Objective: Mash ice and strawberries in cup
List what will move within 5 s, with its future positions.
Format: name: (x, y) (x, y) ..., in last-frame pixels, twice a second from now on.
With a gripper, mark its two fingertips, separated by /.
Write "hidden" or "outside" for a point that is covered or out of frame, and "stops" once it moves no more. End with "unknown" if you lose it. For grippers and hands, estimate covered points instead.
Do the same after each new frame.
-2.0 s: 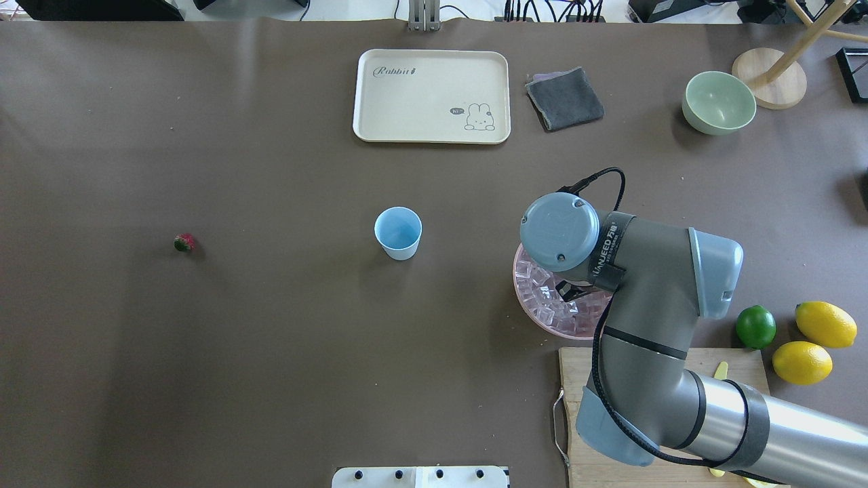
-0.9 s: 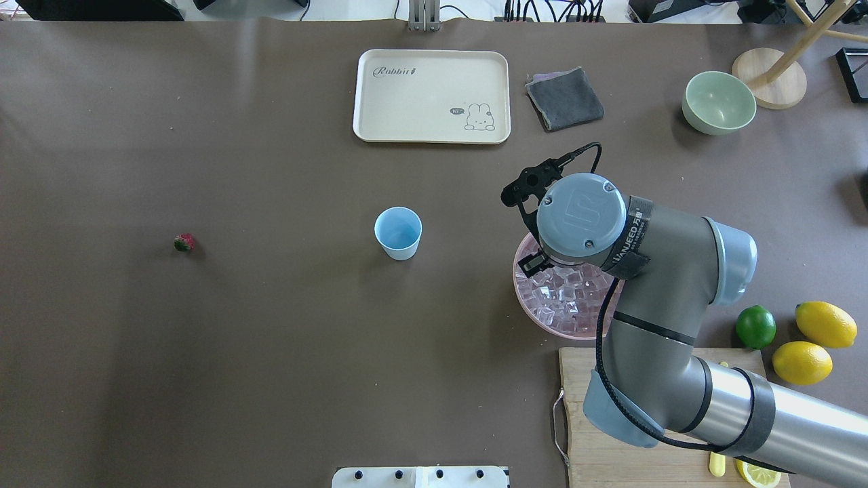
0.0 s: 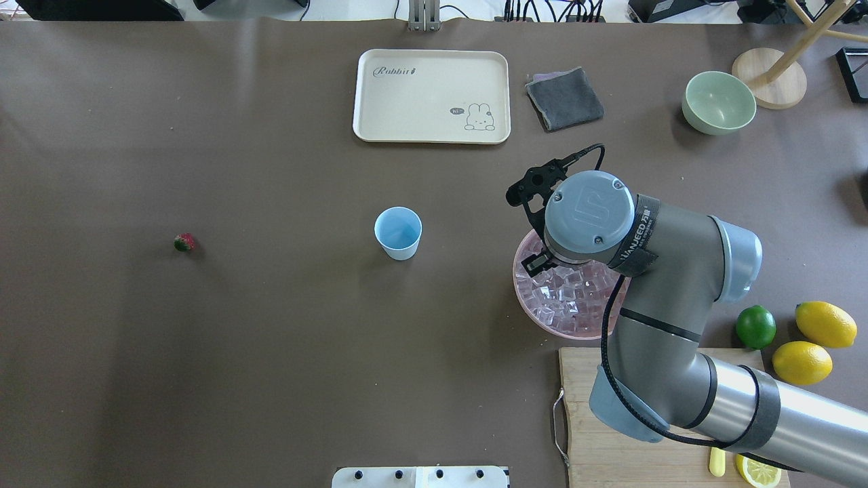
robot's right gripper: (546, 262)/(580, 241) (555, 272)/(587, 252) (551, 283)/(582, 263) (553, 286)/(577, 270) (558, 279)/(570, 271) (559, 267)/(571, 259) (522, 253)/(536, 247) (436, 223)/(450, 219) (376, 215)/(391, 212) (373, 219)/(387, 216) (395, 228)/(409, 225)

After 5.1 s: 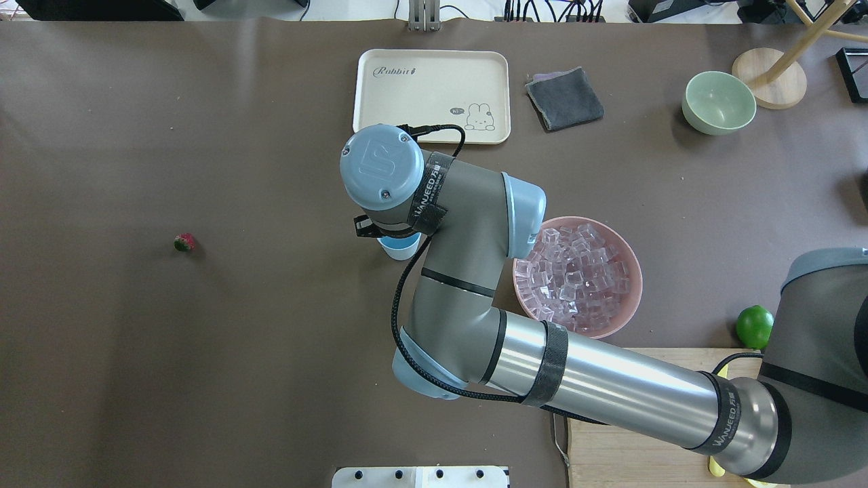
robot's right gripper: (399, 230)/(413, 226) (398, 232)/(412, 229) (390, 235)/(410, 231) (384, 240)/(435, 229) (475, 238)/(530, 226) (535, 253)/(590, 242) (546, 277)/(601, 267) (543, 296)/(595, 286) (547, 297)/(587, 289) (553, 293)/(584, 287) (556, 294)/(583, 289)

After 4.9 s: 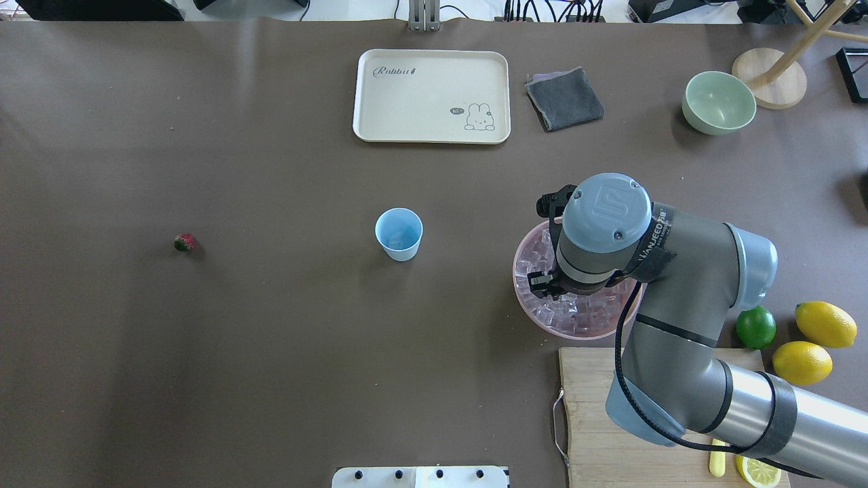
clear ice cube: hidden hidden hidden (527, 246) (449, 217) hidden hidden hidden (403, 241) stops
robot's right gripper: (554, 294)/(584, 289) (554, 292)/(576, 288) (555, 276)/(570, 273) (508, 248)/(523, 246) (407, 206)/(422, 205) (385, 210)/(399, 209) (386, 218)/(401, 217) (374, 221)/(416, 217) (446, 236)/(501, 231) (548, 265)/(605, 257) (562, 312)/(616, 297)

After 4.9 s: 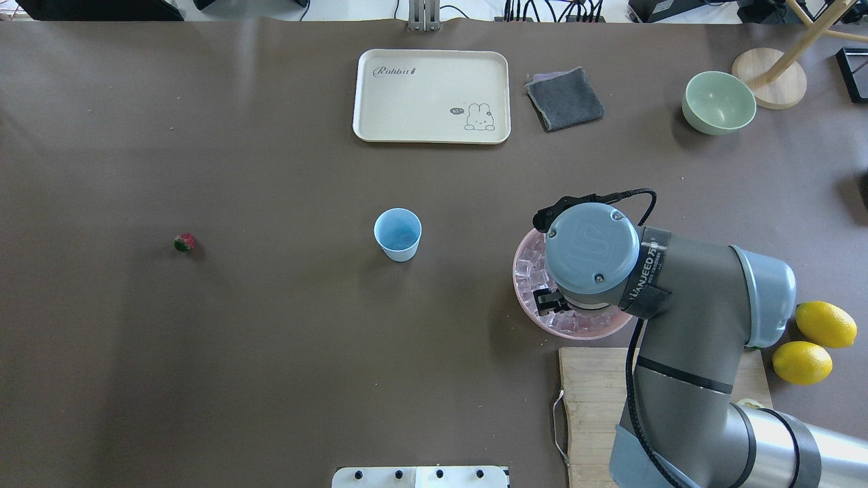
robot's right gripper: (562, 305)/(617, 291) (568, 315)/(617, 299) (572, 319)/(616, 299) (575, 323)/(614, 301) (577, 312)/(614, 292) (582, 307)/(616, 288) (586, 307)/(612, 293) (586, 291)/(611, 278) (560, 248)/(589, 238) (552, 239)/(580, 231) (545, 240)/(573, 233)

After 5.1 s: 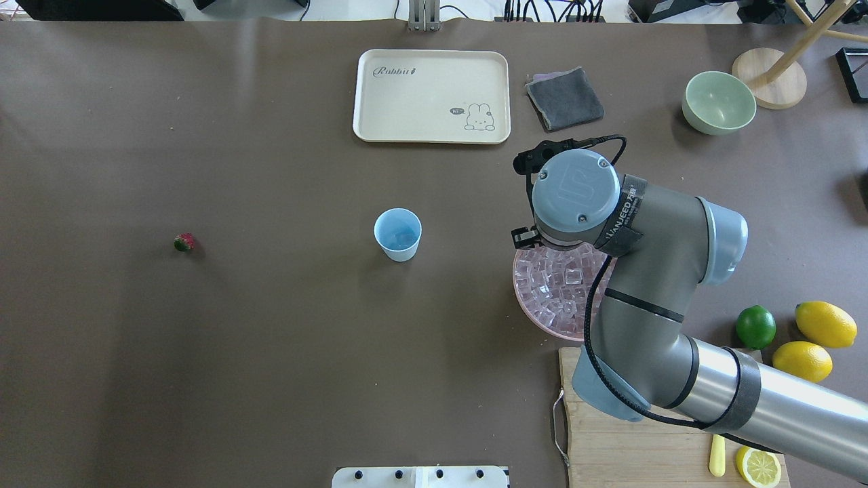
robot's right gripper: (543, 240)/(571, 233) (543, 242)/(571, 234) (545, 242)/(571, 236) (544, 245)/(565, 240) (545, 241)/(558, 239) (523, 228)/(535, 225) (445, 216)/(458, 215) (388, 224)/(402, 223) (385, 221)/(397, 220) (388, 224)/(400, 223) (380, 217)/(423, 215)

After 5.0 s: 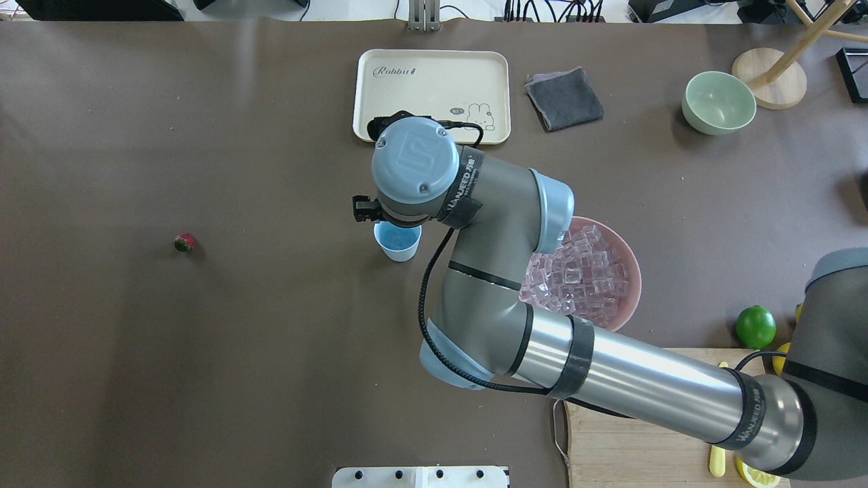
robot's left gripper: outside outside outside (11, 159)/(68, 148) (102, 174)/(155, 166) (112, 205)/(165, 202) (144, 235)/(194, 240) (158, 236)/(206, 243) (159, 231)/(196, 237) (169, 233)/(190, 235) (172, 236)/(189, 238)
robot's right gripper: (380, 217)/(423, 215) (468, 176)/(521, 168) (612, 116)/(662, 102) (770, 99)/(815, 78) outside outside outside stops

